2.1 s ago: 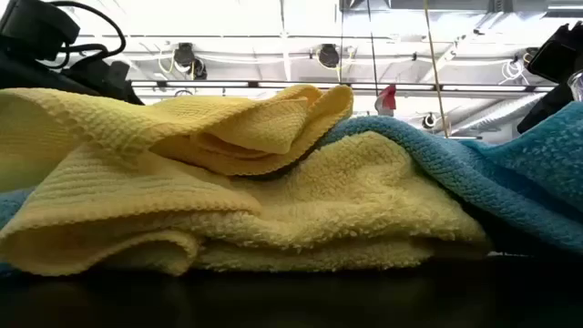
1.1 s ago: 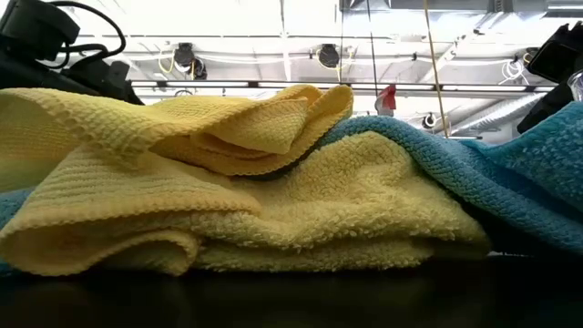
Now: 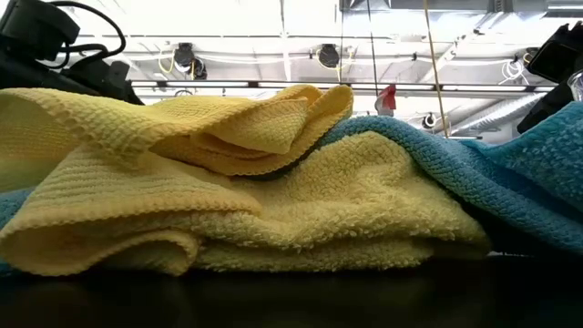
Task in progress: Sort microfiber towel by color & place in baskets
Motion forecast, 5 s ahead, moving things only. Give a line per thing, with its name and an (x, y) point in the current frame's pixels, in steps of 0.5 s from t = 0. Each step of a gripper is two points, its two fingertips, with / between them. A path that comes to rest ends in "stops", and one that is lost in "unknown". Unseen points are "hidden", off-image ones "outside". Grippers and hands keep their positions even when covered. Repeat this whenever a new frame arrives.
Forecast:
right gripper: (517, 128)/(520, 130) (517, 128)/(520, 130) (511, 118)/(514, 120) (498, 95)/(500, 96) (486, 60)/(488, 61) (457, 20)/(459, 20) (404, 4)/(408, 3) (352, 76)/(356, 75) (332, 136)/(338, 138) (328, 154)/(336, 158) (333, 142)/(336, 144)

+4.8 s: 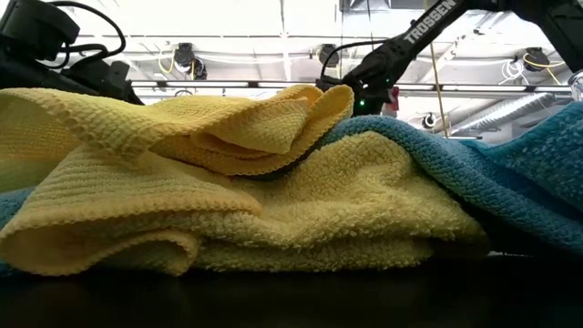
blue microfiber towel: hidden hidden (351, 89) (401, 111) (451, 133) (481, 146) hidden hidden hidden hidden hidden
right gripper: (333, 159)/(337, 160) (332, 118)/(335, 120) (364, 28)/(368, 30) (407, 63)/(411, 64) (449, 97)/(454, 97) (472, 124)/(477, 124) (465, 139)/(470, 139) (459, 154)/(464, 155) (435, 159)/(440, 160) (407, 161)/(412, 163) (414, 154)/(418, 156)

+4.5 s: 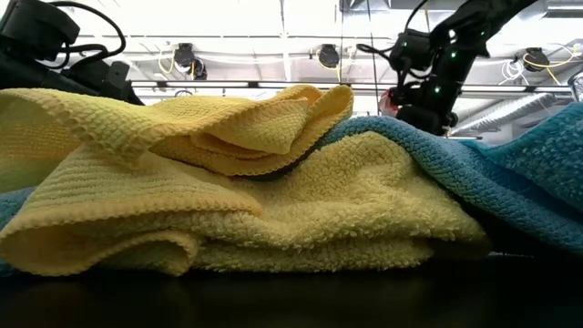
right gripper: (407, 161)/(412, 163) (414, 154)/(418, 156) (421, 147)/(425, 148) (426, 142)/(430, 143) (426, 143)/(430, 144) (444, 148)/(447, 149) (462, 175)/(466, 176) (460, 167)/(465, 168) (453, 148)/(459, 149) (452, 155)/(463, 157) (454, 169)/(479, 173)

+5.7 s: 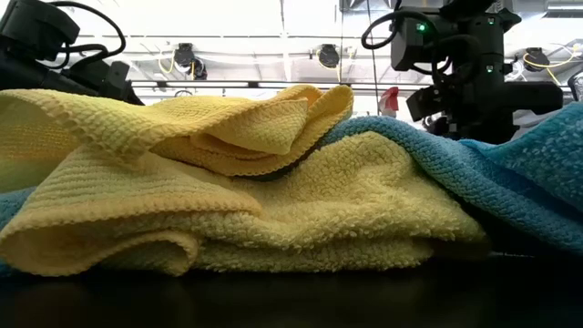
right gripper: (456, 177)/(492, 182) (474, 179)/(513, 184) (490, 179)/(535, 184) (504, 174)/(549, 180) (481, 123)/(516, 118) (395, 77)/(410, 69) (337, 102)/(343, 101) (322, 155)/(330, 159) (327, 166)/(334, 169) (330, 154)/(334, 156) (333, 92)/(337, 93)

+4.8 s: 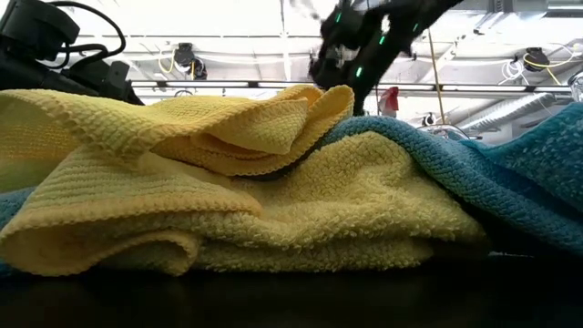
yellow microfiber towel: hidden (354, 92) (445, 50) (543, 17) (543, 29) hidden hidden hidden hidden hidden hidden
right gripper: (332, 136)/(335, 138) (334, 47)/(339, 49) outside outside outside outside outside outside outside outside outside

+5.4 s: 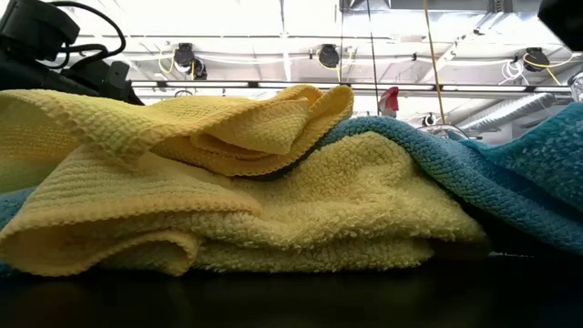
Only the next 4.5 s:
right gripper: outside outside outside outside outside outside (372, 116)/(388, 122) (362, 150)/(376, 157) (348, 141)/(353, 144) (327, 85)/(332, 87)

